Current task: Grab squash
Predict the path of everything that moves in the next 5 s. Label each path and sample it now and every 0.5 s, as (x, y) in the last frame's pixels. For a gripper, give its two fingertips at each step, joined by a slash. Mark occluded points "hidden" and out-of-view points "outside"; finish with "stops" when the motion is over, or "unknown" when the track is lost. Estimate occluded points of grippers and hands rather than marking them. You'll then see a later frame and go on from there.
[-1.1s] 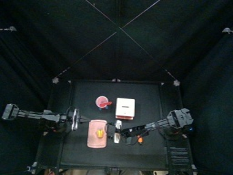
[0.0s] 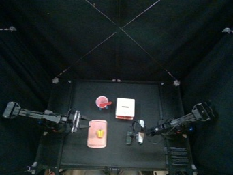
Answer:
left gripper: (91, 120)/(90, 126) (95, 126)/(94, 134) (98, 129)/(97, 138) (99, 129)/(97, 138) (99, 129)/(98, 138) (100, 129)/(99, 138) (100, 129)/(99, 138) (101, 128)/(99, 138) (103, 128)/(101, 137) stops

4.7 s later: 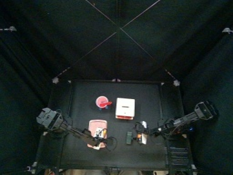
left gripper: (104, 129)/(102, 137) (103, 130)/(100, 138) (102, 130)/(99, 138) (104, 131)/(101, 138) (101, 130)/(103, 137) (98, 129)/(104, 136) stops

